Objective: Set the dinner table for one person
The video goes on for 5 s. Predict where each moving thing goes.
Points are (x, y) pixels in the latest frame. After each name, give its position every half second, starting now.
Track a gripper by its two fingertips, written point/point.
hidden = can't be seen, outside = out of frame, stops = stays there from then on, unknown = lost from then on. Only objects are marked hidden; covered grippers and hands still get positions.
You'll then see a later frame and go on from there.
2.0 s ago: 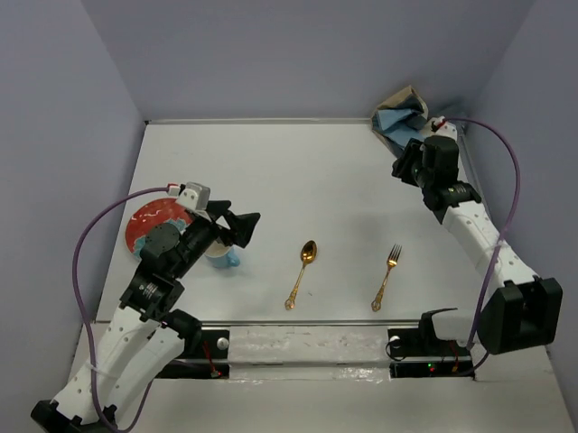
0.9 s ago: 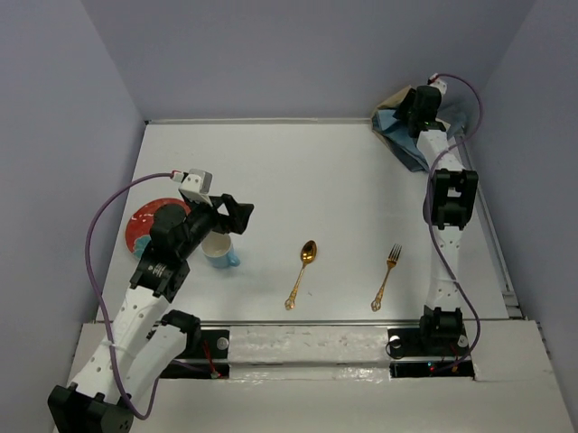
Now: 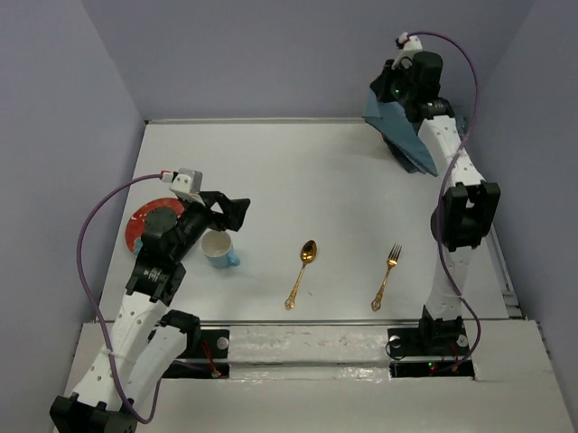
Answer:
striped cloth placemat: (411, 129) (350, 196) (350, 196) (350, 196) (350, 196) (350, 196) (350, 196) (350, 195) (350, 193) (352, 206) (364, 209)
robot's left gripper: (220, 192)/(248, 199) (226, 183)/(250, 188) (286, 201)/(298, 204) (336, 223)/(349, 230) (329, 225)/(345, 235) (330, 229)/(342, 238) (333, 233)/(333, 233) (331, 230)/(331, 230) (319, 223)/(319, 223) (277, 172)/(277, 172) (287, 198)/(296, 200)
robot's right gripper: (369, 87)/(369, 87) (327, 211)/(330, 209) (354, 179)/(361, 178) (390, 209)/(405, 216) (388, 210)/(399, 218) (386, 211)/(395, 217) (386, 212)/(394, 218) (388, 218)/(395, 224) (397, 209)/(397, 209) (425, 145)/(425, 145) (421, 152)/(421, 152)

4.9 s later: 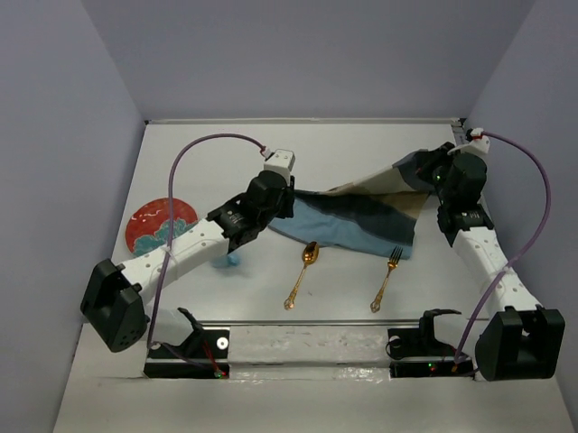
striped cloth placemat: (364, 209) (365, 209) (364, 209) (363, 209) (370, 199) (350, 148) (321, 89) (317, 131) (312, 146) (318, 101) (316, 141)
gold fork: (387, 279) (387, 279) (387, 279) (387, 279) (383, 279) (375, 281) stops
robot's left gripper: (285, 196)/(293, 197) (273, 210)/(291, 212) (268, 214)/(285, 216) (276, 217)/(278, 217) (278, 195)/(278, 195) (266, 66)/(266, 66) (223, 30)/(223, 30) (201, 64)/(201, 64) (224, 46)/(224, 46) (220, 47)/(220, 47) (220, 159)/(240, 158)
robot's right gripper: (420, 152)/(420, 152) (423, 154)/(423, 154) (418, 154)/(418, 154) (416, 154)/(416, 154) (419, 146)/(419, 146) (430, 60)/(430, 60) (420, 58)/(420, 58) (440, 61)/(440, 61) (410, 59)/(410, 59) (419, 70)/(419, 70) (387, 184)/(387, 184)

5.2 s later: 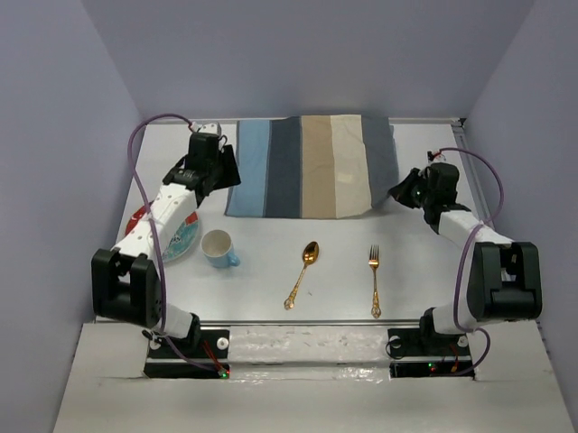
striped cloth placemat: (313, 167) (315, 170) (315, 170) (315, 170) (310, 183) (306, 193) stops
robot's left gripper: (220, 179)/(237, 176) (211, 171)/(228, 168) (207, 183)/(230, 185) (208, 188)/(232, 191) (208, 188)/(231, 191) (207, 188)/(232, 192) (206, 188)/(231, 192) (206, 188)/(231, 192) (202, 188)/(230, 191) (170, 188)/(204, 186) (150, 194)/(184, 187)
robot's right gripper: (389, 190)/(389, 190) (402, 197)/(417, 204) (300, 198)/(300, 198) (282, 211)/(282, 211) (278, 236)/(278, 236) (350, 208)/(350, 208) (386, 236)/(386, 236) (387, 241)/(387, 241) (393, 210)/(394, 210) (281, 203)/(291, 200) (221, 227)/(231, 221)

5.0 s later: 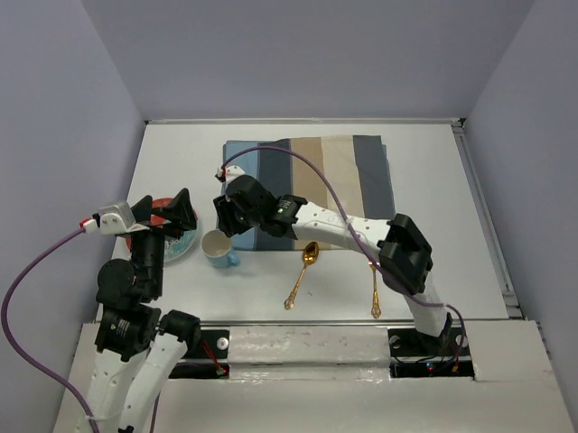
light blue mug: (219, 249) (219, 253) (255, 215) (367, 125) (370, 132) (370, 139) (371, 142) (372, 144) stops
robot's left gripper: (150, 194)/(184, 187) (149, 196)/(183, 189) (151, 197)/(186, 190) (158, 195)/(193, 190) (166, 193)/(200, 189) (168, 193)/(202, 189) (171, 192)/(205, 189) (171, 192)/(205, 189) (171, 192)/(205, 189) (168, 192)/(202, 187) (159, 192)/(193, 185)
robot's right gripper: (222, 225)/(232, 219) (226, 239)/(226, 239) (245, 193)/(245, 193) (387, 112)/(387, 112) (383, 131)/(383, 131) (386, 134)/(386, 134) (387, 137)/(387, 137) (387, 138)/(388, 138) (387, 129)/(390, 130) (354, 128)/(357, 128) (218, 215)/(227, 213)

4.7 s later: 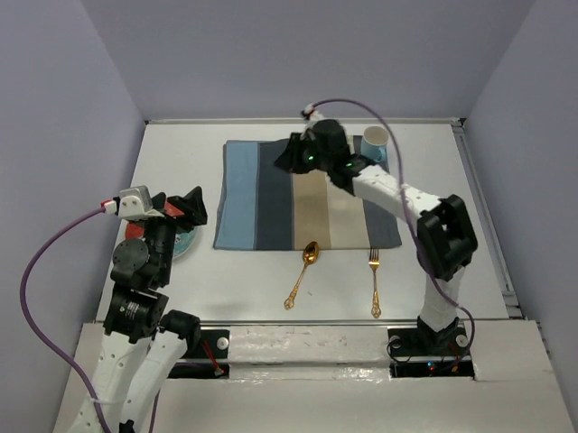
red and teal plate: (162, 230) (162, 230) (162, 230) (160, 232) (198, 208) (261, 168) (295, 180) (305, 193) stops
robot's left gripper: (165, 192)/(198, 186) (149, 193)/(183, 184) (149, 193)/(183, 185) (148, 194)/(182, 186) (145, 195)/(179, 187) (144, 196)/(179, 187) (163, 192)/(197, 188) (165, 191)/(199, 188) (166, 191)/(200, 188) (167, 191)/(201, 188) (169, 193)/(203, 192)
robot's right gripper: (279, 160)/(282, 160) (201, 216)/(211, 214) (190, 223)/(201, 223) (190, 233)/(190, 233) (200, 230)/(200, 230) (287, 179)/(287, 179) (332, 189)/(332, 190) (327, 203)/(327, 203) (323, 200)/(331, 207) (330, 196)/(345, 202) (361, 249)/(375, 255)

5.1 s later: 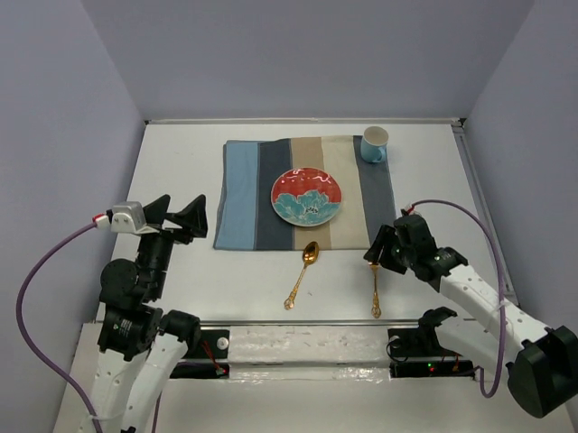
gold fork: (375, 281) (375, 281) (374, 281) (346, 251) (264, 202) (251, 200) stops
robot's right gripper: (364, 256)/(379, 261) (371, 276)/(381, 279) (375, 277)/(375, 277) (352, 245)/(352, 245) (262, 198)/(262, 198) (251, 195)/(251, 195) (254, 200)/(254, 200) (256, 197)/(256, 197) (252, 195)/(260, 195) (272, 217)/(280, 216) (296, 271)/(313, 269)

